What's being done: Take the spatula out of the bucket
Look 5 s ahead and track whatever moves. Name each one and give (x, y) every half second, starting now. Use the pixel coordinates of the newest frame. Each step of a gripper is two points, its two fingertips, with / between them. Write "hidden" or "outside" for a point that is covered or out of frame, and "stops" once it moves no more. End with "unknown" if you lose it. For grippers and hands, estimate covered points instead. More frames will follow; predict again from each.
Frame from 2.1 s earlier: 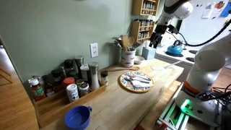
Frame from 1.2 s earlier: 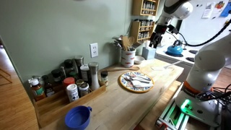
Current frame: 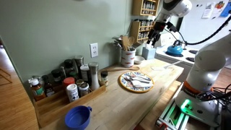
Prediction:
gripper: (152, 46)/(148, 44) (151, 41)/(146, 38) (153, 41)/(149, 38) (152, 42)/(148, 39) (150, 41)/(146, 37) (147, 41)/(143, 37) (145, 43)/(141, 39) (142, 44)/(139, 41) (140, 44)/(138, 42) (140, 43)/(139, 41) (140, 42)/(140, 42)

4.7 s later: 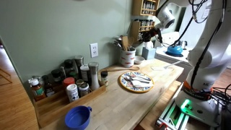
metal spatula with dark handle: (133, 49) (134, 47) (134, 45) (135, 43) (139, 36) (144, 31) (149, 30) (153, 30) (143, 43) (135, 52) (134, 53)
gripper: (140, 43)/(139, 42) (140, 42)/(140, 42) (140, 40)/(140, 40) (144, 36)/(144, 36) (149, 29)/(149, 29) (154, 25)/(153, 24) (161, 22)/(161, 22) (165, 22)/(165, 22) (154, 35)/(154, 35) (147, 45)/(147, 45) (147, 46)/(147, 46)

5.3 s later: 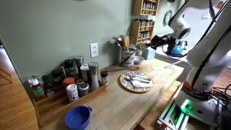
metal spatula with dark handle: (134, 53) (132, 53) (131, 59) (129, 63) (128, 65) (129, 66) (131, 68) (132, 69) stops
gripper: (147, 46)/(147, 46) (145, 49)/(145, 48) (144, 56)/(144, 55) (141, 59)/(141, 59) (140, 61)/(140, 61) (140, 63)/(140, 59) (141, 66)/(142, 58) (145, 66)/(145, 58) (149, 63)/(147, 55) (145, 58)/(141, 53) (144, 56)/(137, 53)

